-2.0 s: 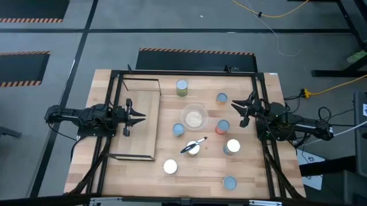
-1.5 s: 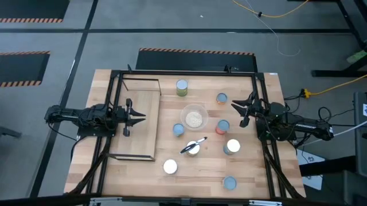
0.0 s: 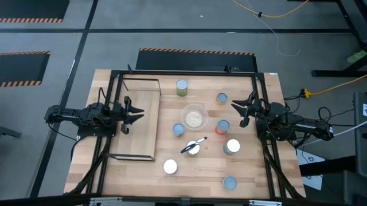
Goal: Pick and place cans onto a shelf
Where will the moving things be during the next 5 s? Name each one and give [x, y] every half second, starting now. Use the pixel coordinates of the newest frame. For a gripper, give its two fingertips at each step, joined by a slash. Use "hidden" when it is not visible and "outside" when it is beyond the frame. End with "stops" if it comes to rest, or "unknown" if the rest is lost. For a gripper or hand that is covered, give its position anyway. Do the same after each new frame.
short can with blue-grey lid: [178, 130] [178, 130] [178, 130] [178, 130] [178, 130] [178, 130] [178, 130] [178, 130] [177, 128] [176, 127] [156, 131]
robot's left gripper: [144, 111]/[144, 115] [142, 108]/[142, 114] [154, 104]/[154, 110] [175, 105]/[176, 112] [177, 115]/[178, 120] [177, 119]/[178, 125] [177, 120]/[178, 125] [175, 122]/[176, 126] [175, 124]/[175, 124] [175, 122]/[175, 122] [151, 123]/[151, 123]

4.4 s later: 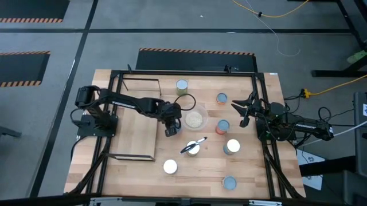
short can with blue-grey lid: [177, 127] [162, 129] [139, 138] [128, 146] stops
robot's left gripper: [176, 123]/[176, 123] [158, 121]/[158, 121] [132, 133]/[132, 133] [122, 140]/[122, 140] [121, 143]/[121, 143] [121, 142]/[122, 143] [121, 141]/[123, 143] [123, 137]/[126, 139] [133, 116]/[135, 118] [148, 114]/[149, 117] [159, 108]/[160, 111]
robot's right gripper: [231, 104]/[232, 101] [231, 104]/[232, 101] [231, 104]/[232, 101] [231, 104]/[232, 101] [231, 104]/[232, 101] [231, 104]/[232, 101] [231, 104]/[232, 101] [231, 104]/[232, 101] [232, 102]/[234, 99] [237, 98]/[239, 92] [231, 90]/[236, 88]

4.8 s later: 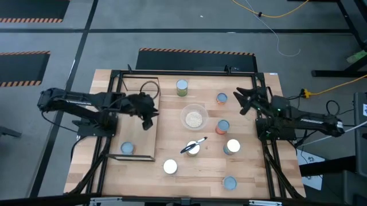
short orange can with blue-grey lid: [221, 99] [221, 99] [221, 99] [221, 99] [221, 99] [221, 99] [215, 93] [195, 100] [171, 110] [152, 118] [152, 121]
robot's left gripper: [158, 111]/[159, 114] [159, 107]/[160, 110] [159, 107]/[160, 110] [159, 107]/[160, 110] [159, 107]/[159, 110] [158, 107]/[159, 110] [144, 104]/[145, 106] [142, 111]/[142, 112] [141, 109]/[142, 110] [141, 111]/[141, 113] [141, 112]/[141, 113]
robot's right gripper: [233, 92]/[236, 88] [229, 91]/[234, 90] [227, 95]/[233, 94] [225, 98]/[231, 97] [224, 98]/[228, 98] [225, 98]/[226, 98] [219, 90]/[219, 90] [198, 78]/[198, 78] [164, 96]/[164, 96] [153, 113]/[153, 113] [152, 118]/[152, 117]

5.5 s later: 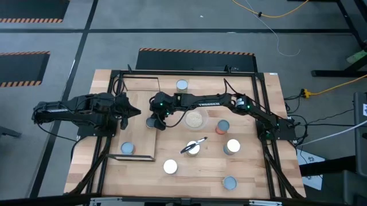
robot's left gripper: [141, 112]/[141, 113] [141, 112]/[141, 113] [141, 112]/[141, 113] [141, 114]/[141, 115] [141, 117]/[141, 118] [150, 120]/[149, 125] [153, 129]/[152, 133] [149, 126]/[147, 130] [148, 125]/[147, 129] [148, 127]/[148, 128] [147, 128]/[148, 129]
robot's right gripper: [151, 118]/[151, 117] [151, 118]/[151, 116] [151, 119]/[151, 115] [154, 120]/[154, 116] [167, 123]/[167, 118] [185, 131]/[185, 125] [189, 133]/[189, 127] stops

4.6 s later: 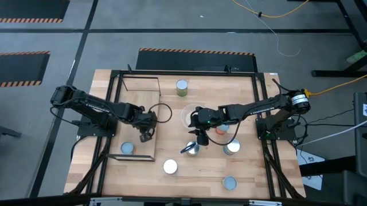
short orange can with blue-grey lid: [150, 124] hidden hidden hidden [147, 123] [147, 123] hidden hidden hidden hidden [143, 142]
robot's left gripper: [147, 128]/[148, 128] [147, 127]/[149, 129] [149, 126]/[150, 129] [148, 125]/[149, 128] [142, 123]/[142, 127] [144, 124]/[143, 128] [144, 125]/[143, 128] [146, 124]/[145, 128] [146, 126]/[146, 126] [143, 138]/[143, 139] [143, 149]/[143, 149]

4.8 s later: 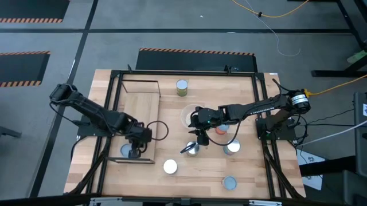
short orange can with blue-grey lid: [143, 141] [143, 142] [143, 143] [143, 144] [143, 145] [143, 148] [143, 151] stops
robot's left gripper: [143, 147]/[143, 147] [143, 148]/[143, 150] [143, 147]/[143, 150] [149, 130]/[149, 132] [146, 131]/[146, 133] [145, 138]/[145, 140] [146, 143]/[146, 145] [153, 140]/[153, 141] [162, 135]/[161, 138] stops
robot's right gripper: [189, 133]/[189, 127] [189, 133]/[189, 127] [189, 133]/[189, 127] [189, 133]/[189, 127] [189, 133]/[189, 127] [189, 133]/[189, 127] [189, 133]/[189, 127] [189, 133]/[189, 127] [189, 133]/[189, 127] [181, 114]/[182, 106] [185, 89]/[186, 82]

